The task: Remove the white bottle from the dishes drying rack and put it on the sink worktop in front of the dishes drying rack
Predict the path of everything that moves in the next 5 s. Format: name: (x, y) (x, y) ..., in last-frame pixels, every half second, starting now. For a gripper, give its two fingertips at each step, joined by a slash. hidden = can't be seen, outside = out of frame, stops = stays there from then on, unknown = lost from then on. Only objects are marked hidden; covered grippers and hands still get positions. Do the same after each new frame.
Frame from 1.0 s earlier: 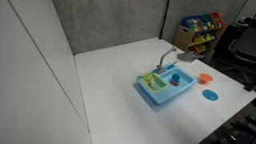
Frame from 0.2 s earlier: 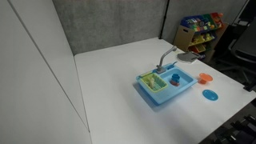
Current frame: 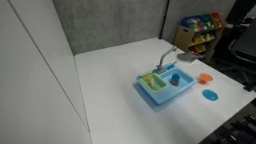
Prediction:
white toy bottle: (151, 83) (151, 83) (151, 83) (151, 83) (151, 83) (151, 83) (151, 83) (152, 83) (153, 84) (152, 83) (158, 79)
gripper: (236, 25)/(226, 35) (204, 37)/(193, 44) (184, 51)/(173, 57) (173, 61)/(162, 65) (170, 68)/(158, 72) (169, 68)/(158, 72) (163, 73)/(153, 77) (160, 77)/(149, 80) (157, 80)/(153, 82) (156, 80)/(152, 81) (159, 73)/(156, 75)

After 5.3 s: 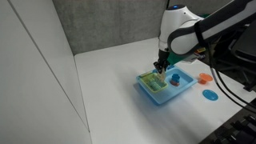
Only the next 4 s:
white toy bottle: (161, 75) (166, 78) (171, 81) (174, 84) (172, 86) stops
gripper: (164, 71)/(161, 72) (177, 71)/(173, 73) (181, 76)/(177, 78) (177, 79)/(174, 81) (175, 81)/(171, 84) (177, 79)/(168, 84) (184, 74)/(173, 80) (194, 64)/(182, 69) (210, 50)/(198, 55)

